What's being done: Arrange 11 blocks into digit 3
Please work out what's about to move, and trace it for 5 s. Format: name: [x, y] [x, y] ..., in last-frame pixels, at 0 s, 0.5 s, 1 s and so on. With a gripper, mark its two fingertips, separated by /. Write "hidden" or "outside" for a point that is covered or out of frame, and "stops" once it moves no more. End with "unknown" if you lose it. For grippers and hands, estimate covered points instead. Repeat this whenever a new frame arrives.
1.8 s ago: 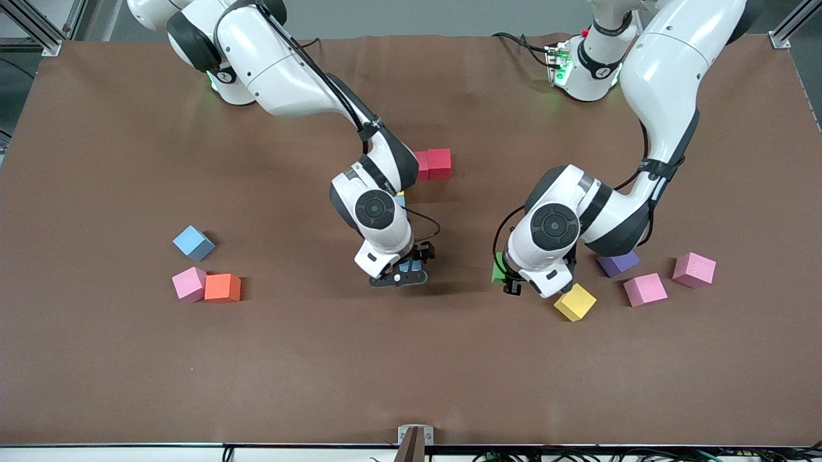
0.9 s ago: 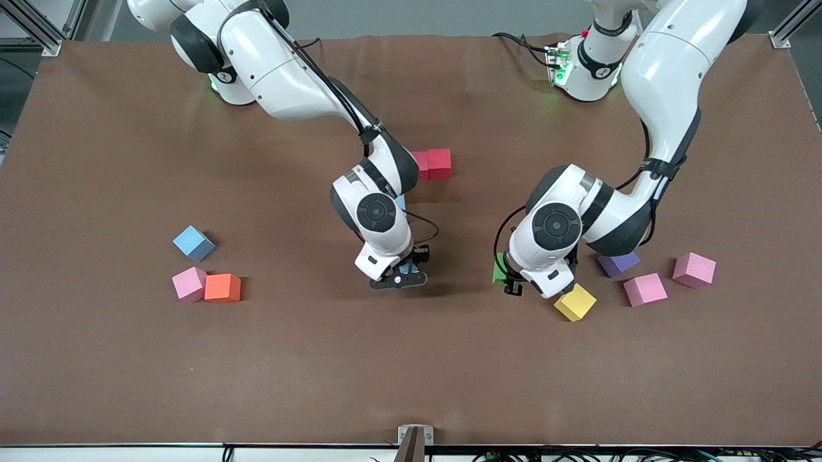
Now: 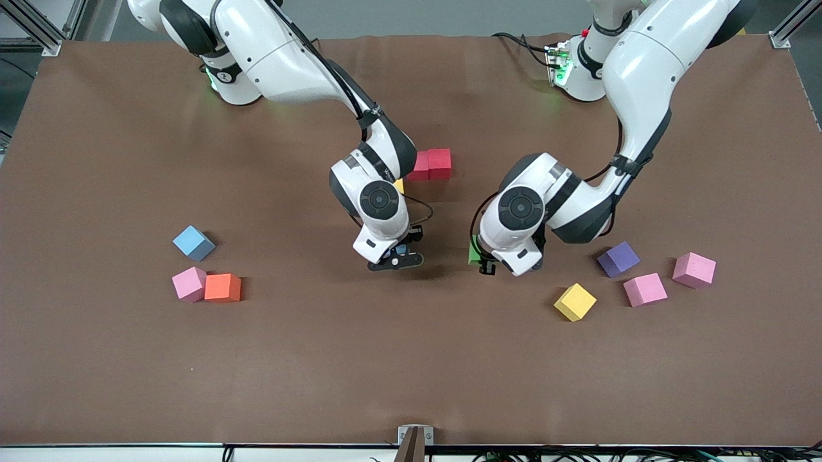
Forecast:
green cube: [482, 250] [472, 239] [468, 231] [462, 228] [457, 226] [451, 222] [445, 218] [440, 214] [434, 210] [427, 205] [424, 204]
robot's left gripper: [483, 263]/[485, 242] [473, 250]/[475, 229] [468, 242]/[470, 222] [463, 237]/[464, 217] [459, 236]/[459, 216] [452, 232]/[452, 213] [449, 230]/[449, 211] [445, 227]/[445, 208] [437, 220]/[436, 201] [429, 213]/[428, 194] [427, 215]/[427, 197]
robot's right gripper: [387, 245]/[406, 242] [387, 243]/[406, 240] [388, 240]/[406, 237] [387, 239]/[406, 235] [387, 236]/[405, 232] [387, 235]/[405, 231] [377, 231]/[406, 225] [367, 233]/[401, 227] [306, 257]/[344, 251] [223, 284]/[260, 276] [184, 299]/[220, 293]

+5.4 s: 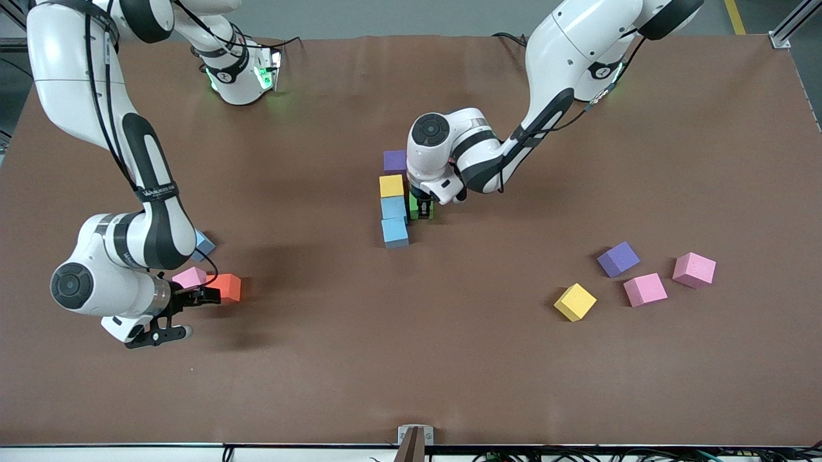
orange cube: [224, 287] [225, 289] [228, 288] [231, 287] [243, 289] [278, 290] [330, 283] [362, 282] [384, 271] [393, 264] [398, 259]
robot's left gripper: [422, 214]/[422, 196] [419, 216]/[419, 198] [419, 218]/[419, 200] [419, 220]/[418, 202] [419, 220]/[418, 203] [417, 226]/[416, 196] [423, 226]/[422, 195] [470, 243]/[473, 210] [553, 283]/[563, 246] [587, 305]/[604, 272] [582, 316]/[601, 287]
robot's right gripper: [181, 308]/[216, 300] [197, 302]/[231, 294] [206, 293]/[239, 286] [216, 288]/[237, 283] [230, 290]/[250, 284] [265, 287]/[286, 283] [324, 274]/[346, 273] [350, 276]/[371, 275] [374, 268]/[395, 266] [381, 264]/[401, 261] [387, 257]/[407, 254]

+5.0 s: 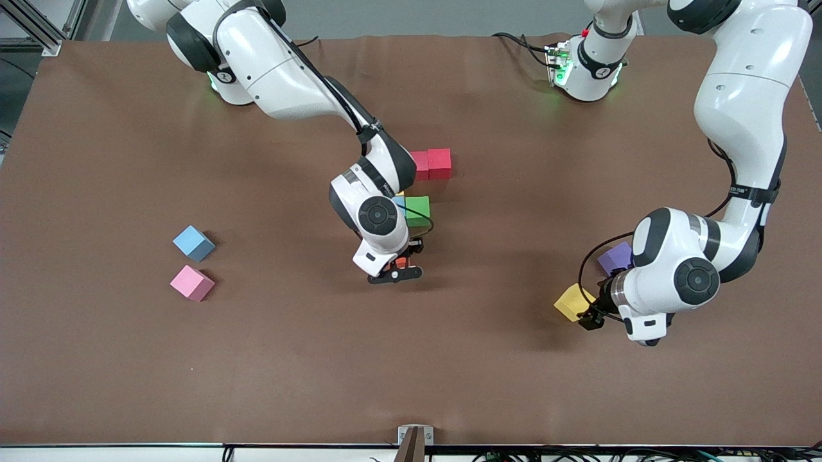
yellow cube: [574, 302] [573, 302] [572, 303] [536, 281] [509, 260] [482, 239] [456, 218] [448, 215] [444, 211] stops
robot's left gripper: [582, 316]/[601, 287] [574, 319]/[592, 292] [574, 319]/[584, 299] [542, 296]/[548, 275] [497, 269]/[496, 247] [468, 241]/[466, 221] [462, 227]/[459, 207] [455, 226]/[453, 206] [451, 221]/[449, 202] stops
robot's right gripper: [387, 257]/[407, 254] [387, 254]/[407, 250] [381, 255]/[412, 248] [368, 257]/[404, 251] [272, 201]/[319, 196] [159, 168]/[209, 166] [75, 162]/[125, 161] [56, 163]/[109, 161] [45, 153]/[99, 152] [42, 149]/[96, 149] [37, 149]/[93, 149]

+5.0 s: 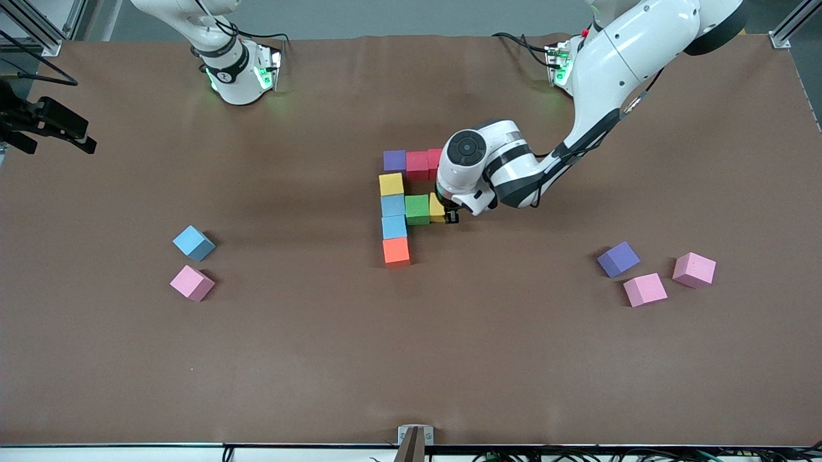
purple cube: [618, 259] [618, 259] [618, 259] [618, 259] [618, 259] [618, 259] [618, 259] [618, 259] [609, 261] [575, 268] [514, 269]
robot's left gripper: [447, 217]/[446, 199] [450, 224]/[447, 193] [451, 220]/[448, 187] [494, 247]/[495, 211] [569, 275]/[584, 241] [617, 267]/[647, 244] [623, 266]/[651, 246] [617, 271]/[643, 252] [612, 268]/[632, 252] [572, 277]/[585, 262] [511, 285]/[517, 266]

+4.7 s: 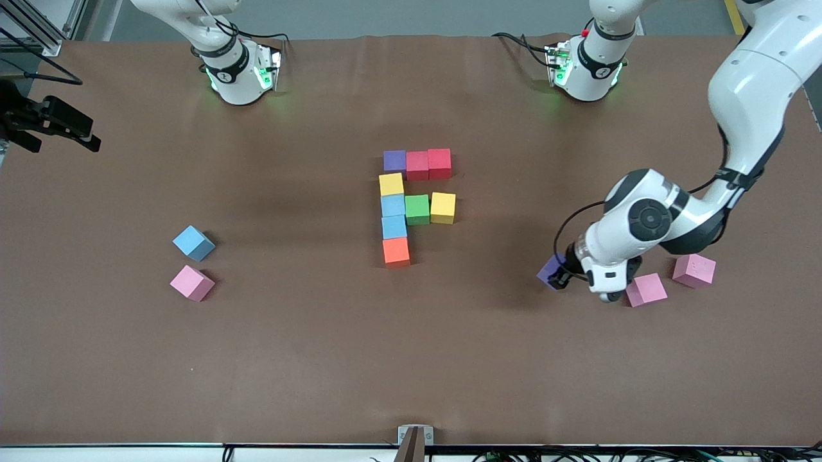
purple cube: [556, 271] [493, 269] [455, 263] [440, 256] [429, 252] [423, 250] stops
robot's left gripper: [553, 280]/[564, 264] [489, 281]/[494, 262] [455, 276]/[454, 256] [439, 266]/[438, 247] [430, 262]/[427, 243] [425, 261]/[422, 243] [423, 262]/[421, 243] [422, 261]/[420, 242] [421, 263]/[419, 243] [420, 269]/[416, 238] [426, 265]/[423, 231]

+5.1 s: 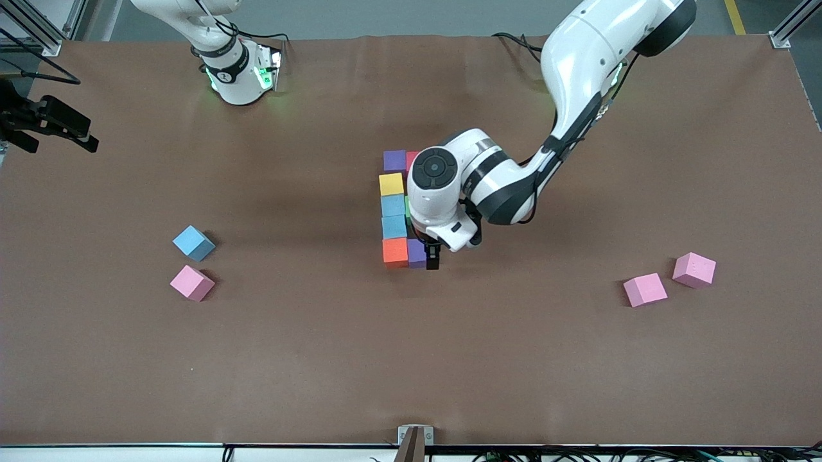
pink cube: [645, 290] [645, 290] hidden [645, 290] [645, 290] [645, 290] [632, 290] [607, 290] [569, 285] [508, 271] [476, 260]
robot's left gripper: [431, 262]/[430, 228] [504, 290]/[509, 252] [587, 304]/[600, 267] [645, 295]/[672, 269] [652, 297]/[683, 280] [645, 298]/[675, 284] [637, 299]/[666, 286] [629, 300]/[646, 290] [564, 299]/[574, 283] [511, 283]/[513, 263] [476, 269]/[474, 250]

